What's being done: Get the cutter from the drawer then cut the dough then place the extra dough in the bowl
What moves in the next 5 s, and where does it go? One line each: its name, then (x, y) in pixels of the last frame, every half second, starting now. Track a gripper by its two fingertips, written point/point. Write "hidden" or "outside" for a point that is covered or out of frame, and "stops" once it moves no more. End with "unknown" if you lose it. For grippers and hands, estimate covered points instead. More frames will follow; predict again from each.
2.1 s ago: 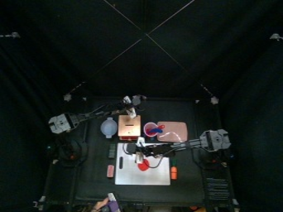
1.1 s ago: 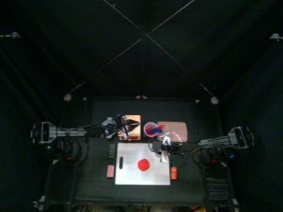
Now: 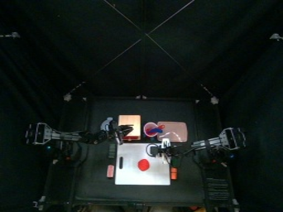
robot's left gripper: (130, 126)/(132, 132) (129, 126)/(131, 132) (129, 127)/(131, 132) (128, 127)/(130, 133) (128, 128)/(130, 133) (128, 128)/(130, 133) (128, 128)/(130, 133) (128, 128)/(130, 134) (129, 132)/(131, 138) (134, 144)/(135, 153) (141, 158)/(141, 168)
robot's right gripper: (158, 155)/(158, 148) (158, 153)/(157, 150) (147, 163)/(147, 159) (144, 165)/(143, 161) (142, 164)/(142, 160) (142, 164)/(142, 160) (142, 166)/(142, 162) (143, 169)/(143, 160) (144, 165)/(144, 155) (152, 163)/(149, 154) (148, 165)/(145, 156)

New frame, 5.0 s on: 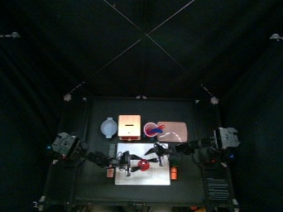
robot's right gripper: (147, 165)/(145, 156) (147, 167)/(145, 158) (148, 167)/(146, 158) (148, 169)/(146, 160) (147, 170)/(145, 161) (146, 171)/(145, 162) (146, 169)/(146, 161) (145, 170)/(145, 161) (145, 166)/(145, 161) (145, 166)/(145, 163) (146, 166)/(147, 163)

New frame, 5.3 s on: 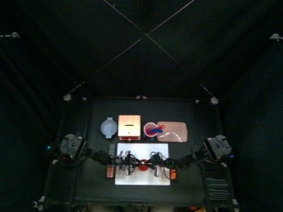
robot's right gripper: (148, 168)/(148, 164) (147, 167)/(148, 164) (148, 168)/(148, 164) (148, 168)/(148, 165) (148, 170)/(148, 165) (145, 173)/(145, 165) (143, 171)/(143, 163) (143, 168)/(143, 160) stops

